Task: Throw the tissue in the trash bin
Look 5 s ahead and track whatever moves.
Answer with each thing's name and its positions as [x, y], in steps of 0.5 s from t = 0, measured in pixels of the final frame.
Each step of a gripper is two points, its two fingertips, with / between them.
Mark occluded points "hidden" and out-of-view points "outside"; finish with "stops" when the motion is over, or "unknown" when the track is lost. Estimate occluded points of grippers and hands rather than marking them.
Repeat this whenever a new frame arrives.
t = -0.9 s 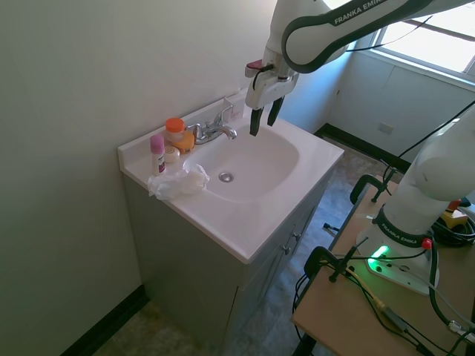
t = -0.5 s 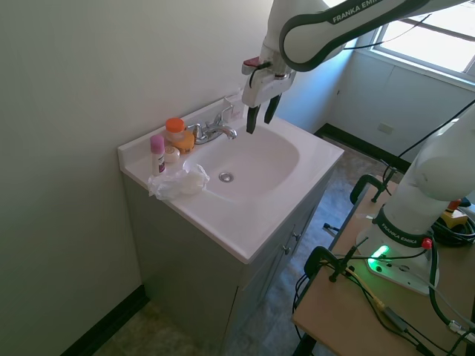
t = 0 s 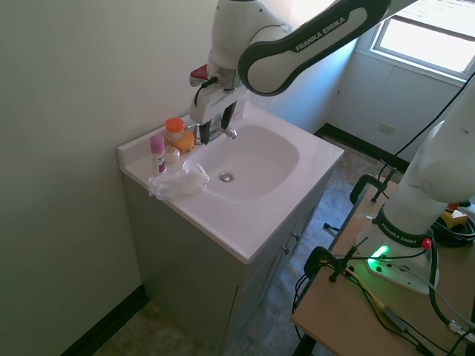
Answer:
crumpled white tissue: [178, 183] [177, 184] [174, 187] [177, 183] [186, 172] [196, 158] [207, 144] [222, 127] [287, 58] [310, 62] [303, 89]
gripper: [220, 127]/[202, 142] [198, 153]/[181, 170] [193, 169]/[175, 187] [194, 170]/[176, 188] [192, 173]/[182, 184] [190, 175]/[185, 180] [195, 175]/[195, 175] [223, 123]/[223, 123] [296, 43]/[296, 43] [316, 64]/[316, 64] [303, 95]/[303, 95]

